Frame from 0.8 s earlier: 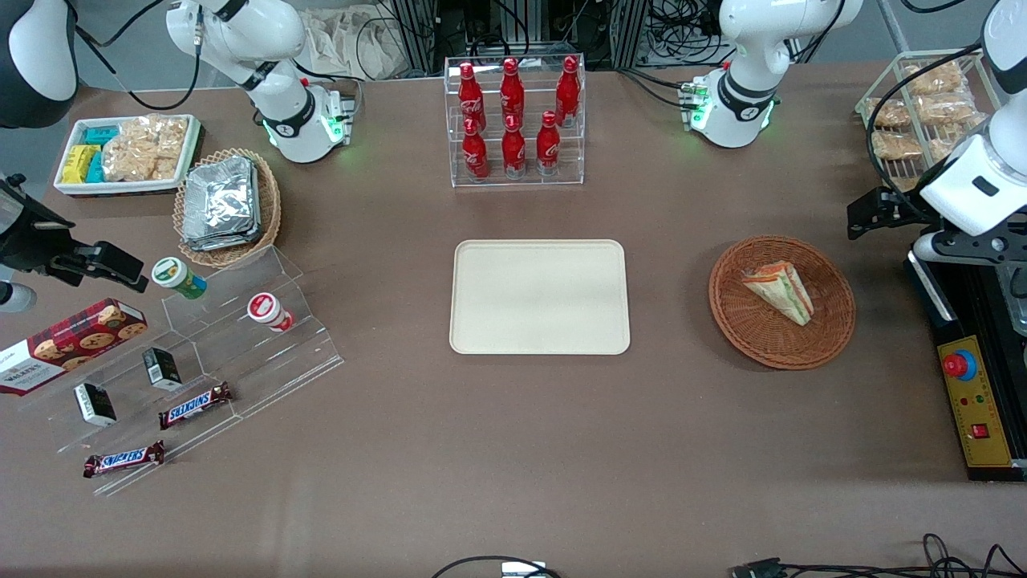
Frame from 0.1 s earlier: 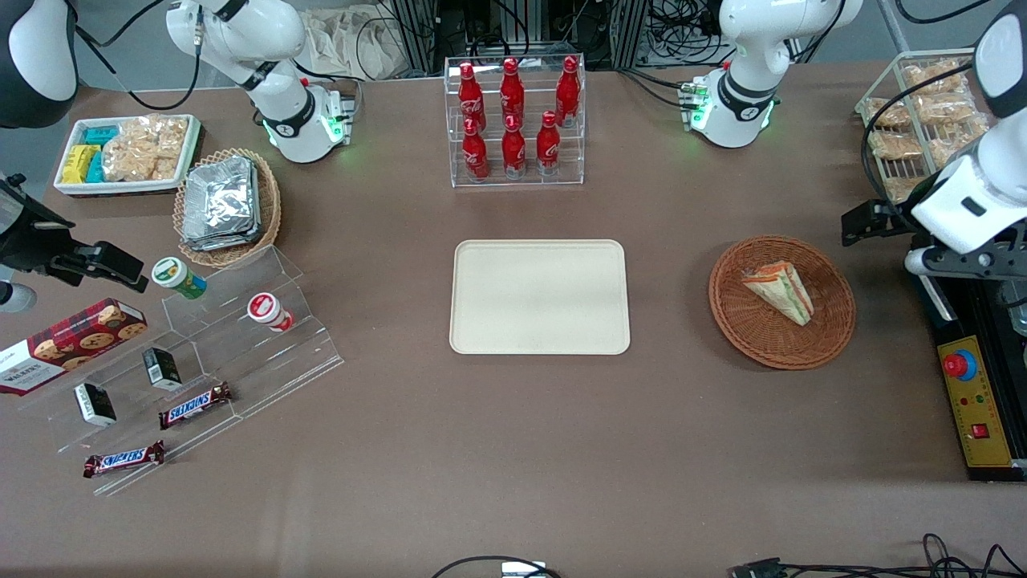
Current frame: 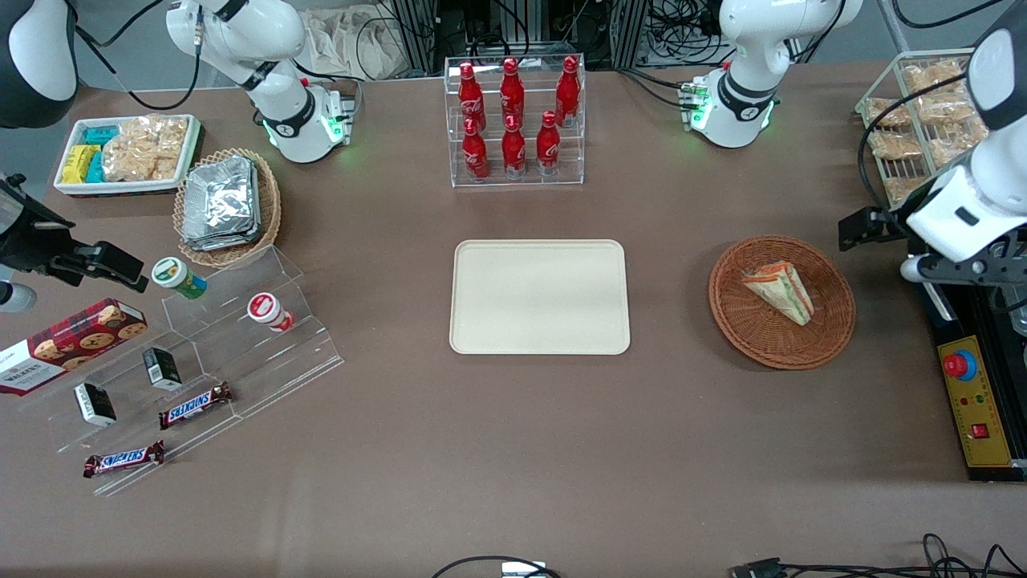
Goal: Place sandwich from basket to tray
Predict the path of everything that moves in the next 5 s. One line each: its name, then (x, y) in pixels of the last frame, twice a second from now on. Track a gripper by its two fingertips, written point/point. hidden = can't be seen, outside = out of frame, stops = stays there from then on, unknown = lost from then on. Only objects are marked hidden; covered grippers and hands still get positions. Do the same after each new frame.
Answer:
wrapped triangular sandwich: (781, 291) (781, 291) (781, 291) (781, 291) (781, 291) (781, 291) (783, 292) (785, 295) (749, 295) (683, 288) (641, 280)
gripper: (843, 246)/(906, 249) (823, 272)/(876, 265) (799, 281)/(842, 264) (780, 280)/(818, 262) (774, 282)/(809, 263) (766, 288)/(799, 270) (776, 286)/(788, 279) (785, 284)/(792, 281) (751, 283)/(760, 282) (681, 269)/(690, 270) (631, 257)/(640, 259)

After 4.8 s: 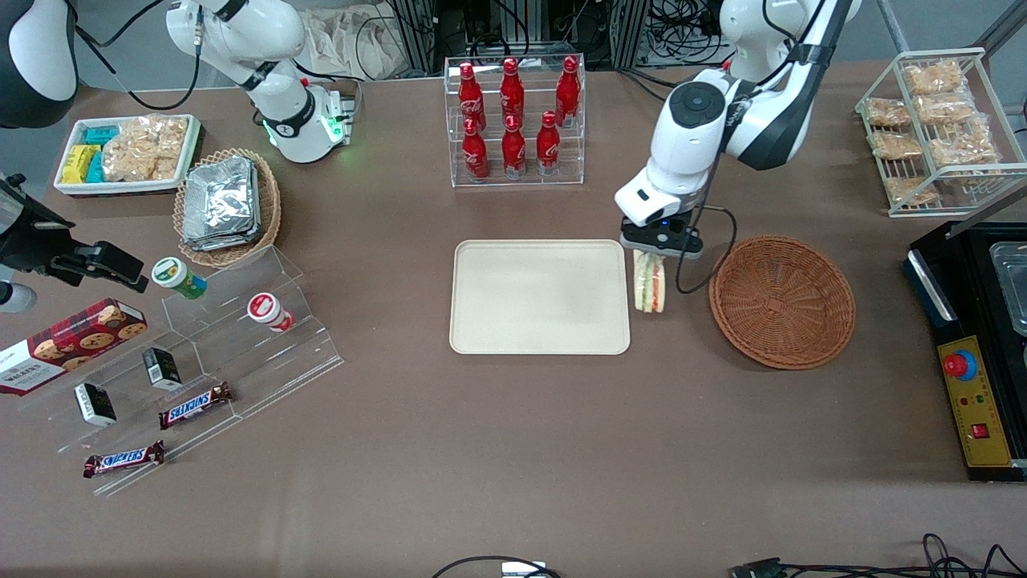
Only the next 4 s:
wrapped triangular sandwich: (648, 279) (629, 282) (610, 285) (591, 287) hidden hidden hidden hidden (594, 287)
gripper: (647, 259)/(656, 261) (609, 259)/(618, 261) (589, 266)/(597, 268) (587, 269)/(594, 271) (582, 275)/(602, 277) (579, 296)/(623, 296) (605, 327)/(653, 318) (665, 341)/(716, 328) (731, 321)/(786, 312)

